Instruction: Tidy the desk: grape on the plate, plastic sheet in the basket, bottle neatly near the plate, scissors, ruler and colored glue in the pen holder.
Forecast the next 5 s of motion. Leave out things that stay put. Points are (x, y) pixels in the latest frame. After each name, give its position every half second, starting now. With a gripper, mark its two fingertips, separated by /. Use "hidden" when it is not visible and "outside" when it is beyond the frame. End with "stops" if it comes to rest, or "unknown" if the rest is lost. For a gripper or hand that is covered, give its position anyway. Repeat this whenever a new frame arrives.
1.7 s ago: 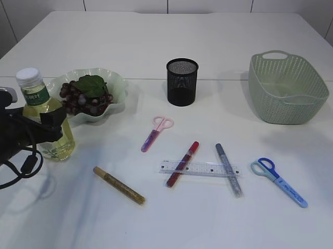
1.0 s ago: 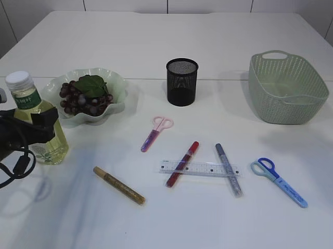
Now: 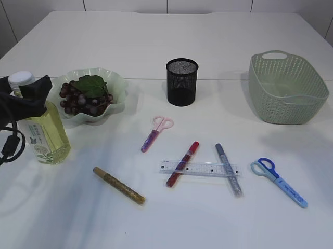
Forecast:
robot's left gripper: (20, 81)/(50, 83) (7, 59)/(38, 60) outside/(23, 57) outside outside outside outside outside outside stops
robot's right gripper: outside outside outside outside outside outside (331, 140)/outside (298, 158)/(324, 152) (285, 168)/(307, 157) (276, 169)/(296, 158) (272, 169)/(292, 158)

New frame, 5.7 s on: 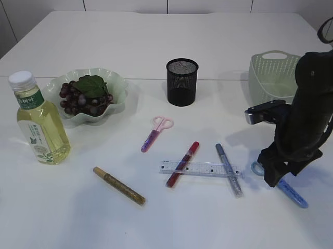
blue scissors: (278, 181) (278, 181) (278, 181) (278, 181) (278, 181) (278, 181) (279, 182) (281, 185) (282, 182) (273, 164) (255, 141)
robot's right gripper: (271, 183)/(290, 173) (270, 187)/(289, 177) (270, 192)/(289, 181) (270, 192)/(289, 181) (271, 193)/(290, 182) (270, 190)/(289, 180) (276, 188)/(283, 183) (280, 192)/(286, 189) (281, 190)/(287, 187) (274, 176)/(281, 174) (256, 147)/(262, 146)

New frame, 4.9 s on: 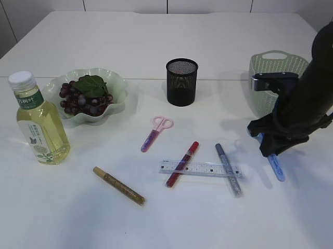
blue scissors: (266, 150) (228, 106) (212, 61) (198, 36) (187, 31) (184, 42) (183, 44) (184, 49) (179, 77) stops
robot's right gripper: (265, 154)/(272, 153) (227, 108)/(233, 107) (208, 57)/(214, 56) (193, 37)/(199, 36) (183, 29)/(189, 28) (180, 46)/(186, 45) (180, 47)/(186, 46) (180, 52)/(187, 50) (173, 47)/(187, 45) (171, 31)/(186, 29) (187, 42)/(203, 40)

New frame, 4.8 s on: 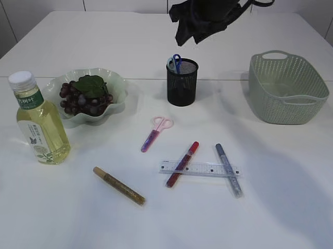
robot's left gripper: outside outside outside (31, 32)/(52, 34) (102, 54)/(122, 58) (133, 95)/(150, 99) (144, 118)/(159, 121) (145, 122)/(160, 126) (147, 121)/(161, 125) (146, 130)/(161, 134) (147, 131)/(162, 135)
robot's right gripper: (179, 40)/(194, 38) (199, 28)/(216, 27) (225, 35)/(243, 33) (272, 62)/(292, 61) (288, 138)/(309, 135) stops

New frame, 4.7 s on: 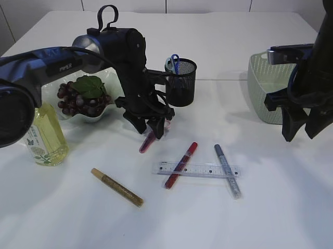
robot's left gripper: (146, 131)/(161, 135) (149, 130)/(162, 134) (150, 131)/(162, 134) (151, 132)/(163, 136) (156, 134)/(165, 137) (156, 136)/(165, 138) (157, 136)/(165, 139) (156, 135)/(168, 139) (154, 134)/(166, 139) stops

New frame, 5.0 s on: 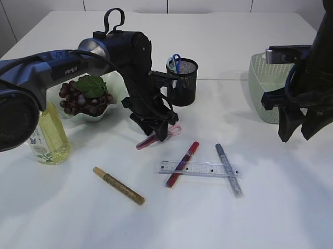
robot's left gripper: (152, 133)/(164, 138) (152, 137)/(163, 142) (153, 138)/(160, 141) (154, 138)/(159, 140) (153, 138)/(158, 140) (158, 139)/(163, 140) (154, 138)/(165, 140) (158, 140)/(170, 143) (157, 140)/(168, 143) stops
robot's right gripper: (284, 138)/(304, 136) (282, 138)/(303, 136) (282, 138)/(303, 136) (282, 138)/(303, 136) (279, 138)/(300, 137) (276, 138)/(297, 137) stops

